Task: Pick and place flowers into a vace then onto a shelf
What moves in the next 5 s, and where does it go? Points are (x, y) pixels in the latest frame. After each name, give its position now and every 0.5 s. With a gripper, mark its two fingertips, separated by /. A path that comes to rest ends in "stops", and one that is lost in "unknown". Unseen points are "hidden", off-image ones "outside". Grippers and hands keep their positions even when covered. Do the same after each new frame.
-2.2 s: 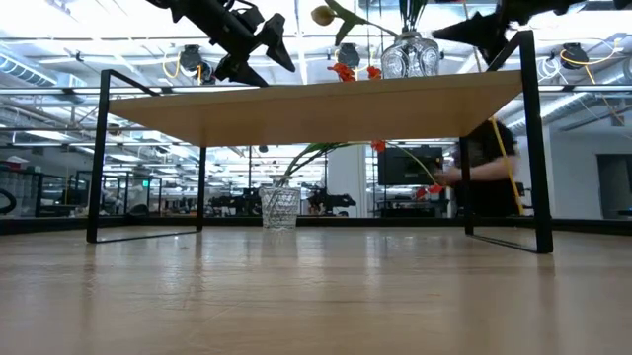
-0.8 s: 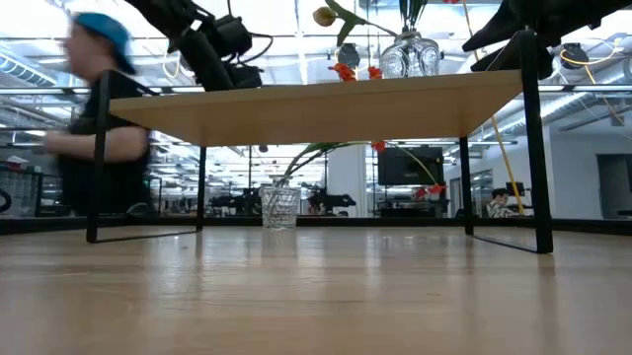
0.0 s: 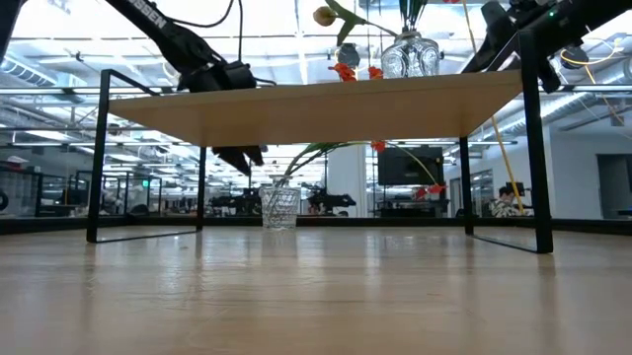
cut-glass vase with red flowers: (280, 202) (280, 202) (280, 202) (280, 202) (283, 199) (286, 190) (289, 156) (292, 121) (295, 91) (297, 68) (298, 55)
robot's left gripper: (251, 174)/(263, 165) (270, 180)/(277, 171) (282, 185)/(289, 179) (289, 182)/(297, 178) (288, 183)/(293, 181) (293, 175)/(301, 172) (292, 142)/(302, 136) (291, 105)/(301, 96) (297, 81)/(308, 70) (301, 59)/(313, 47) (301, 42)/(316, 30)
robot's right gripper: (464, 81)/(479, 95) (465, 83)/(480, 97) (461, 89)/(477, 103) (459, 92)/(476, 106) (459, 92)/(476, 106) (459, 92)/(476, 106) (460, 93)/(476, 105) (461, 95)/(477, 106) (465, 103)/(481, 112) stops

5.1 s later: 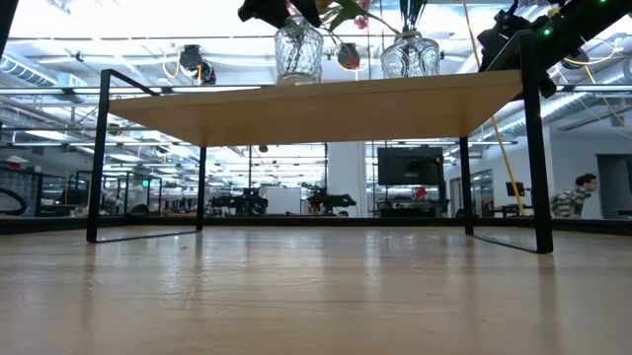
cut-glass vase with red flowers: (298, 52) (275, 73) (247, 79) (248, 81) (246, 81) (242, 79) (247, 78) (253, 77) stops
robot's left gripper: (301, 39)/(317, 26) (278, 63)/(295, 51) (251, 67)/(268, 53) (244, 96)/(260, 84) (241, 91)/(256, 79) (238, 69)/(253, 49) (244, 68)/(258, 49) (249, 63)/(258, 39) (249, 65)/(256, 38) (235, 76)/(258, 49) (205, 59)/(219, 29)

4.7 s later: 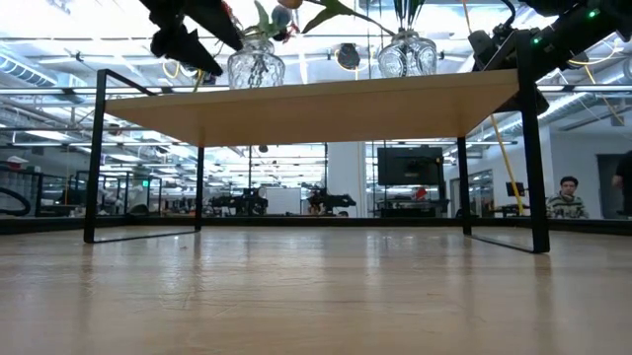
robot's left gripper: (225, 75)/(245, 50) (180, 56)/(195, 23) (169, 7)/outside (154, 28)/outside (145, 66)/(133, 16) (146, 85)/(138, 42) stops
robot's right gripper: (455, 106)/(469, 119) (456, 107)/(471, 119) (471, 91)/(483, 107) (521, 72)/(527, 90) (501, 114)/(508, 130) (476, 123)/(481, 136) (476, 110)/(480, 124) stops

